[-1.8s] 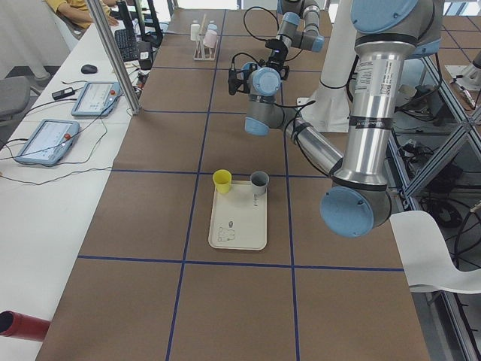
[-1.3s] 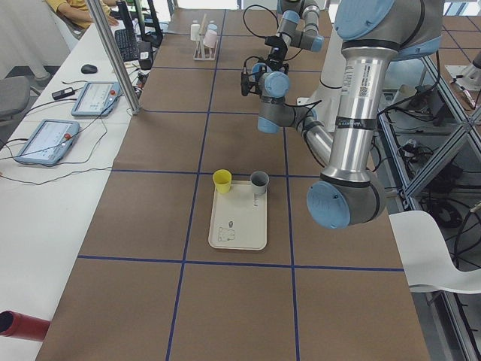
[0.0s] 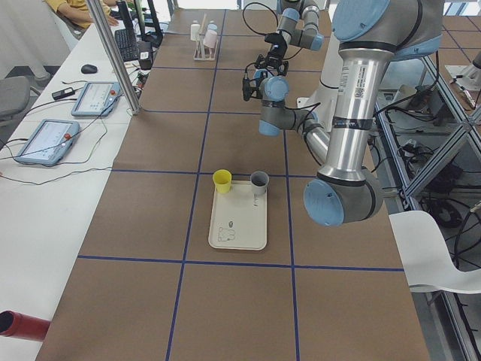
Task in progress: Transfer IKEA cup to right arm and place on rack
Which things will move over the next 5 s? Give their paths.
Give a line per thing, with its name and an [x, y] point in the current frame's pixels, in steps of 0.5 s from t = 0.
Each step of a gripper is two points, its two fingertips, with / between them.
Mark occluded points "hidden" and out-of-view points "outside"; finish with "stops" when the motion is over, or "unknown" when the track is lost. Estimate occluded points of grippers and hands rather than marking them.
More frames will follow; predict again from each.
light blue cup: [261, 75] [261, 75] [261, 75] [261, 75] [261, 74] [260, 75] [259, 75] [255, 73] [238, 61] [222, 49] [217, 28]
robot's left gripper: [261, 87]/[261, 87] [261, 88]/[261, 87] [261, 87]/[261, 86] [261, 86]/[261, 86] [261, 86]/[261, 86] [261, 88]/[261, 83] [260, 96]/[260, 77] [255, 115]/[256, 94] [252, 127]/[254, 106] stops
robot's right gripper: [275, 83]/[258, 78] [274, 83]/[257, 78] [273, 82]/[257, 78] [273, 82]/[257, 77] [272, 82]/[257, 78] [270, 82]/[258, 78] [270, 82]/[258, 78] [264, 81]/[252, 77] [245, 72]/[235, 66] [229, 53]/[219, 45] [221, 30]/[211, 23]

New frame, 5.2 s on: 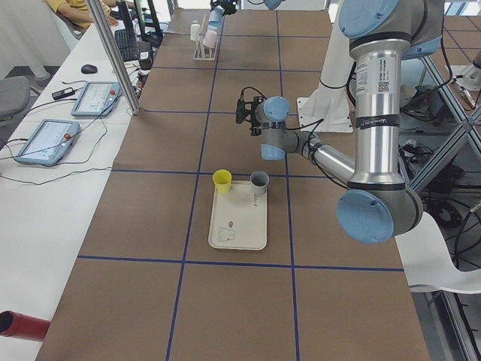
light blue cup: [216, 18] [217, 11] [217, 6] [217, 4] [217, 10] [218, 15] [216, 19] [215, 22] stops
robot's left gripper: [251, 128]/[253, 107] [251, 128]/[253, 107] [251, 128]/[253, 108] [251, 128]/[253, 108] [251, 128]/[253, 107] [251, 128]/[253, 107] [251, 128]/[253, 107] [251, 127]/[253, 107] [251, 127]/[253, 107] [251, 131]/[253, 110] [244, 161]/[250, 141]
robot's right gripper: [221, 18]/[211, 13] [224, 8]/[214, 7] [221, 1]/[212, 1] outside/[210, 1] [218, 3]/[210, 4] [218, 6]/[210, 8] [217, 10]/[209, 12] [216, 11]/[208, 13] [217, 13]/[206, 15] [214, 14]/[203, 15] [218, 25]/[206, 21]

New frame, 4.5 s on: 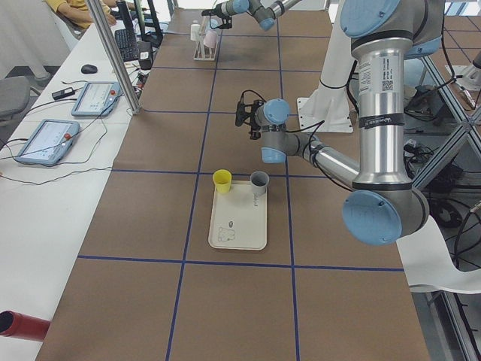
grey cup: [259, 183] [259, 183] [259, 183] [259, 183] [259, 183] [258, 178] [257, 174] [256, 165] [254, 132] [248, 87] [250, 81]
robot's left gripper: [250, 132]/[253, 111] [244, 164]/[250, 143] [235, 186]/[241, 166] [242, 191]/[247, 172] [250, 195]/[255, 179] [253, 188]/[254, 185] [254, 184]/[254, 184] [255, 174]/[256, 173] [253, 141]/[253, 141] [248, 96]/[248, 95] [250, 83]/[250, 83]
robot's right gripper: [214, 14]/[203, 15] [218, 26]/[206, 22] [228, 40]/[215, 32] [238, 50]/[224, 42] [239, 52]/[226, 45] [240, 53]/[226, 45] [240, 53]/[227, 46] [241, 57]/[228, 50] [250, 69]/[235, 63] [263, 82]/[247, 77] [270, 86]/[253, 82]

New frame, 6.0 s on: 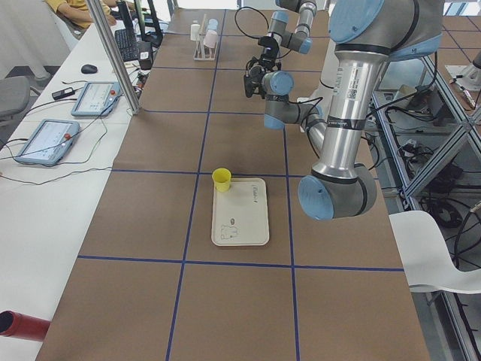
grey cup: [256, 73] [257, 74] [259, 76] [259, 76] [259, 76] [259, 75] [257, 76] [251, 74] [229, 64] [214, 45] [201, 24]
robot's left gripper: [258, 83]/[258, 83] [261, 85]/[261, 84] [261, 86]/[261, 86] [261, 87]/[261, 86] [261, 87]/[261, 87] [260, 86]/[260, 85] [260, 92]/[259, 77] [255, 110]/[254, 90] [245, 144]/[247, 124] [242, 162]/[247, 142] [242, 162]/[247, 142]
robot's right gripper: [270, 84]/[253, 80] [270, 83]/[253, 79] [270, 83]/[253, 79] [270, 83]/[253, 79] [270, 82]/[254, 79] [267, 83]/[255, 80] [267, 82]/[255, 79] [261, 81]/[249, 78] [238, 71]/[228, 65] [217, 45]/[208, 37] [205, 19]/[195, 14]

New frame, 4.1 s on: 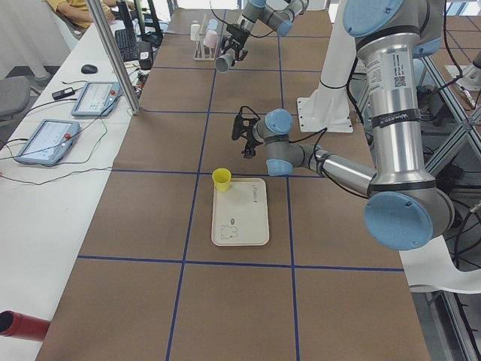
grey cup: [225, 62] [211, 41] [198, 20] [194, 16] [192, 19] [191, 22] [191, 26] [193, 31] [194, 35] stops
robot's left gripper: [244, 152]/[247, 131] [242, 162]/[247, 142] [242, 162]/[247, 142] [242, 161]/[246, 141] [241, 161]/[246, 141] [241, 161]/[246, 141] [241, 161]/[246, 141] [241, 160]/[246, 140] [241, 160]/[246, 140] [242, 162]/[247, 142] [242, 173]/[247, 153]
robot's right gripper: [232, 66]/[223, 60] [214, 38]/[204, 31] [203, 16]/[193, 11] [196, 12]/[186, 9] [194, 18]/[184, 16] [195, 19]/[186, 17] [197, 21]/[187, 20] [198, 25]/[188, 23] [200, 25]/[187, 23] [199, 24]/[185, 21] [206, 38]/[193, 30]

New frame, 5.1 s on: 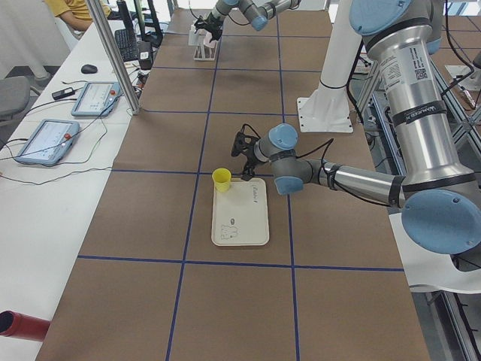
yellow cup: [222, 180] [222, 180] [222, 180] [221, 180] [221, 180] [220, 179] [219, 178] [218, 168] [219, 150] [219, 131] [225, 97]
robot's left gripper: [241, 175]/[246, 155] [231, 180]/[235, 160] [226, 187]/[228, 168] [223, 190]/[226, 171] [222, 195]/[224, 175] [219, 192]/[220, 181] [216, 186]/[217, 179] [217, 183]/[217, 183] [212, 178]/[212, 178] [218, 142]/[218, 142] [225, 101]/[225, 101]
robot's right gripper: [209, 42]/[196, 33] [228, 59]/[215, 49] [236, 64]/[223, 54] [236, 64]/[223, 54] [236, 64]/[223, 54] [236, 64]/[223, 54] [236, 64]/[223, 54] [237, 64]/[224, 54] [238, 67]/[225, 57] [240, 80]/[226, 71] [242, 90]/[228, 83]

